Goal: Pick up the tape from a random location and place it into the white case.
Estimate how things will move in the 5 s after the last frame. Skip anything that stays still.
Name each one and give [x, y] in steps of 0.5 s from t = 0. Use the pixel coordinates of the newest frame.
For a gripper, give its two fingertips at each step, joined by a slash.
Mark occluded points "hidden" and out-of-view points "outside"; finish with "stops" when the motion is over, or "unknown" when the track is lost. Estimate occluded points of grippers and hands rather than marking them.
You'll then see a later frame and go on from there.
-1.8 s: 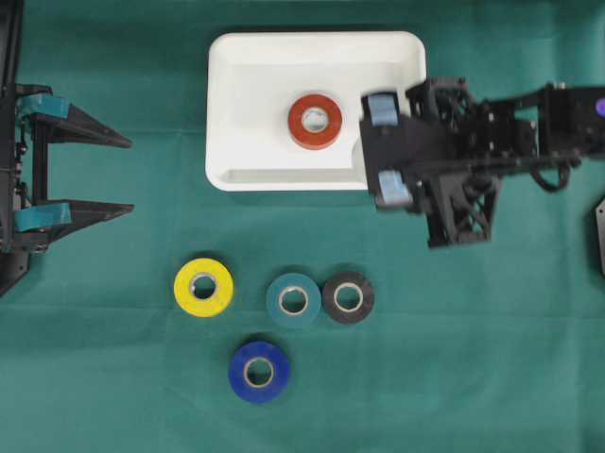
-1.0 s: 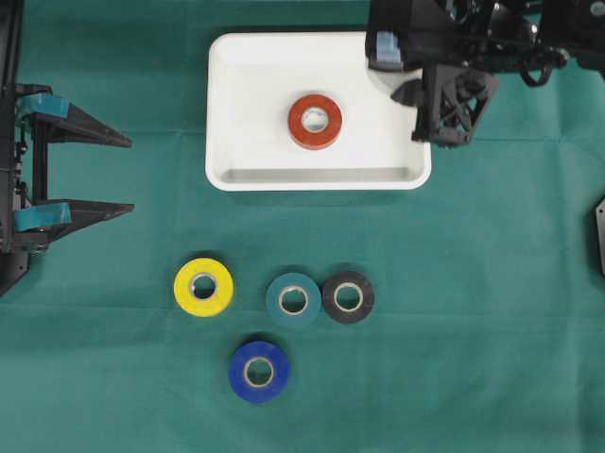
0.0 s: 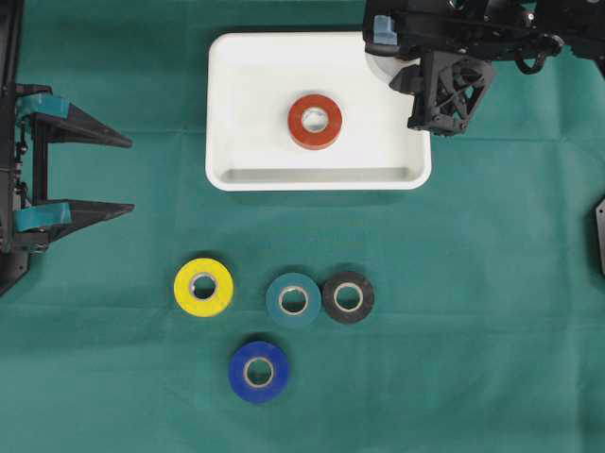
white tape roll: [399, 51] [396, 54] [382, 69] [376, 93] [375, 99] stops
robot's right gripper: [387, 84]/[394, 57] [387, 83]/[394, 57] [368, 96]/[374, 71] [359, 123]/[365, 101] [359, 126]/[365, 105] [358, 131]/[367, 99] [356, 124]/[372, 70] [374, 89]/[394, 28] [371, 100]/[389, 38] [352, 194]/[355, 126] [418, 188]/[423, 118]

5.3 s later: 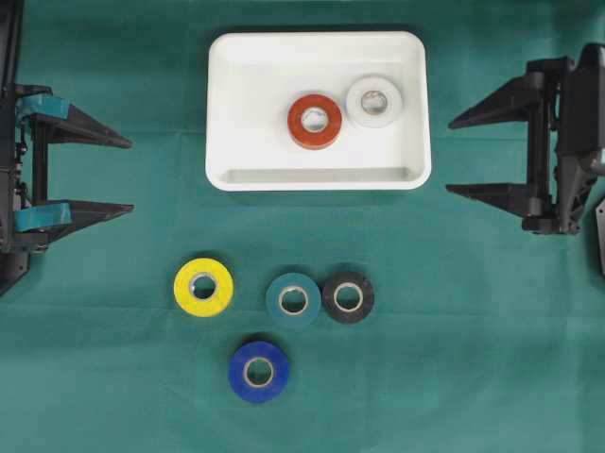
robot's left gripper: [131, 142]/[132, 214] [131, 143]/[132, 214] [131, 143]/[132, 214] [134, 172]/[126, 245] [134, 194]/[120, 268] [156, 197]/[143, 271] [191, 202]/[179, 275] [188, 206]/[176, 278] stops
robot's right gripper: [449, 192]/[453, 121] [466, 209]/[469, 142] [468, 212]/[471, 147] stops

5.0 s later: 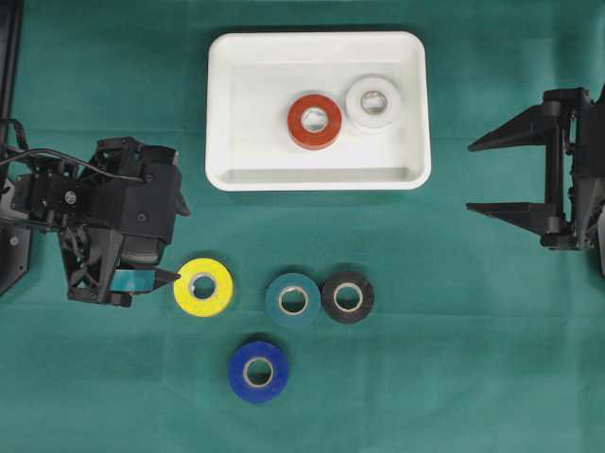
yellow tape roll: [203, 287] [203, 287] [203, 287] [203, 287] [203, 287] [203, 287] [202, 286] [204, 286] [195, 279] [184, 274] [182, 273]
robot's left gripper: [190, 210]/[178, 280] [197, 221]/[186, 286] [204, 232]/[194, 292] [212, 239]/[202, 297] [212, 240]/[203, 296] [210, 253]/[205, 284] [208, 262]/[206, 274] [209, 259]/[207, 273] [203, 246]/[200, 261] [190, 239]/[187, 254] [190, 238]/[187, 254]

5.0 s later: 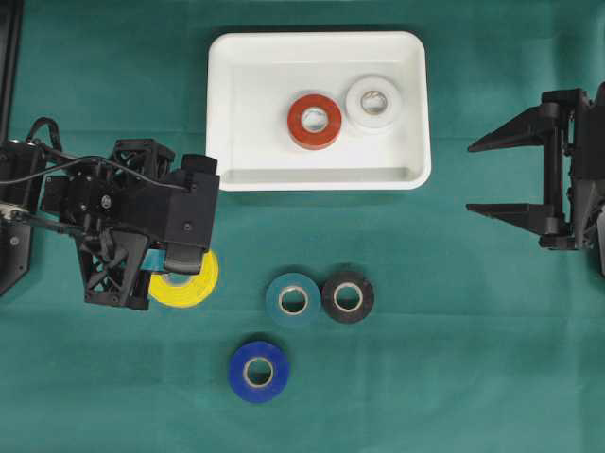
yellow tape roll: [182, 273] [184, 267] [184, 237] [179, 179] [175, 121] [201, 90] [239, 77] [247, 75] stops
robot's left gripper: [190, 238]/[187, 254] [190, 238]/[188, 254] [193, 203]/[192, 219] [182, 126]/[185, 140] [161, 75]/[167, 88] [190, 62]/[196, 75] [237, 45]/[243, 58] stops

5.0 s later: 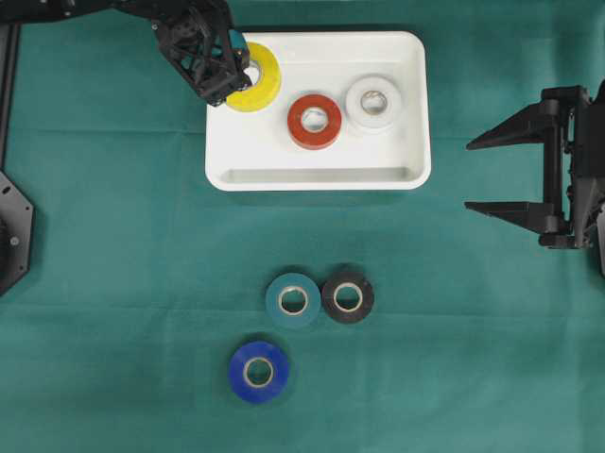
yellow tape roll: [247, 77] [257, 98] [257, 113] [258, 118] [258, 119] [258, 119] [258, 119] hidden [258, 119] stops
robot's left gripper: [240, 47]/[245, 60] [251, 73]/[256, 85] [250, 89]/[255, 100] [252, 82]/[260, 102] [249, 58]/[268, 108] [256, 21]/[277, 80] [274, 64]/[285, 130] [299, 135]/[298, 206] [261, 126]/[261, 202] [161, 142]/[156, 222] [137, 163]/[130, 238]
robot's right gripper: [469, 210]/[471, 144] [469, 210]/[471, 144] [468, 211]/[470, 144] [467, 211]/[469, 145] [467, 211]/[469, 145] [466, 209]/[468, 142] [466, 208]/[468, 141] [465, 206]/[468, 139] [486, 198]/[488, 128] [501, 194]/[503, 121] [499, 200]/[501, 129]

